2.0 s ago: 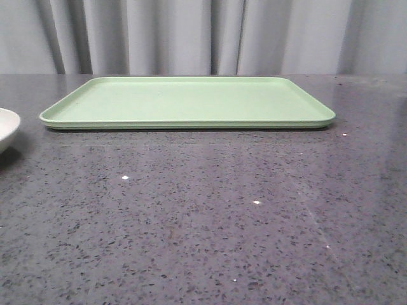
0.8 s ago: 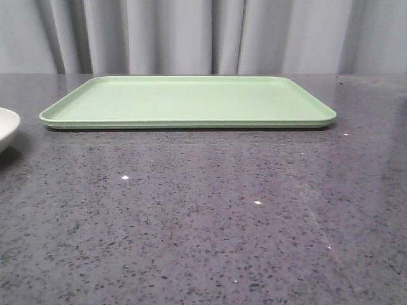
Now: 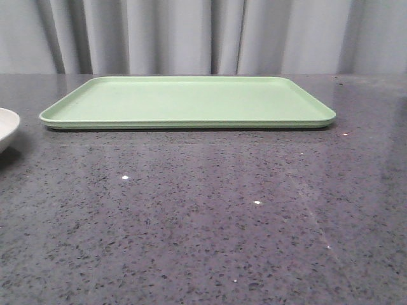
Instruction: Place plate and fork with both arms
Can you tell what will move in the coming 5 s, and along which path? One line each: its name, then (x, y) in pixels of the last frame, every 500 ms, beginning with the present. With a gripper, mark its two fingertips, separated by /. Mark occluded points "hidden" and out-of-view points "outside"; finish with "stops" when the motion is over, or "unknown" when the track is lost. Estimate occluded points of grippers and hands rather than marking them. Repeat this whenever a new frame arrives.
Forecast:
pale pink plate: (8, 129) (8, 129) (8, 129) (8, 129) (8, 129) (8, 129) (8, 129) (10, 129) (21, 115) (56, 40) (159, 41)
yellow fork: hidden hidden hidden hidden hidden hidden hidden hidden (11, 103) (65, 47) (176, 44)
light blue spoon: hidden hidden hidden hidden hidden hidden hidden hidden hidden (29, 39) (146, 40)
robot's left gripper: outside outside outside outside outside outside outside outside outside outside (101, 32)/(103, 31)

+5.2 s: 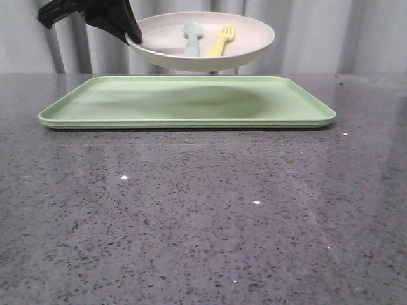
pale pink plate: (200, 41) (201, 76) (200, 84) (200, 95) stops
yellow fork: (220, 43) (219, 77) (217, 86) (221, 94) stops
light blue spoon: (193, 40) (192, 74) (191, 83) (193, 93) stops
robot's left gripper: (132, 38)/(134, 37) (138, 73)/(139, 72) (138, 78)/(140, 77) (130, 81)/(147, 72) (73, 28)/(95, 21) outside outside stops
robot's right gripper: outside outside outside outside outside outside outside (218, 43)/(253, 44) (211, 70)/(245, 72) (210, 83)/(243, 86) (210, 97)/(241, 99)

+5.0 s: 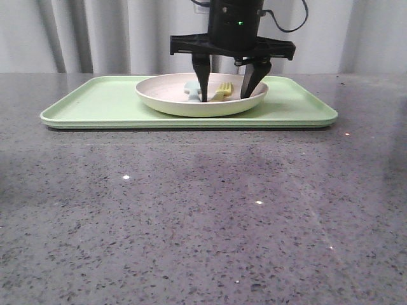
yellow fork: (221, 94) (224, 94) (230, 87) (255, 56) (299, 38) (289, 72) (278, 89) (270, 102) stops
robot's right gripper: (210, 97)/(241, 99) (220, 97)/(230, 98) (222, 97)/(228, 97) (250, 54)/(256, 54) (302, 36)/(308, 36) (285, 78)/(291, 79) (276, 91)/(283, 91) (271, 87)/(298, 89) (284, 30)/(314, 33) outside outside

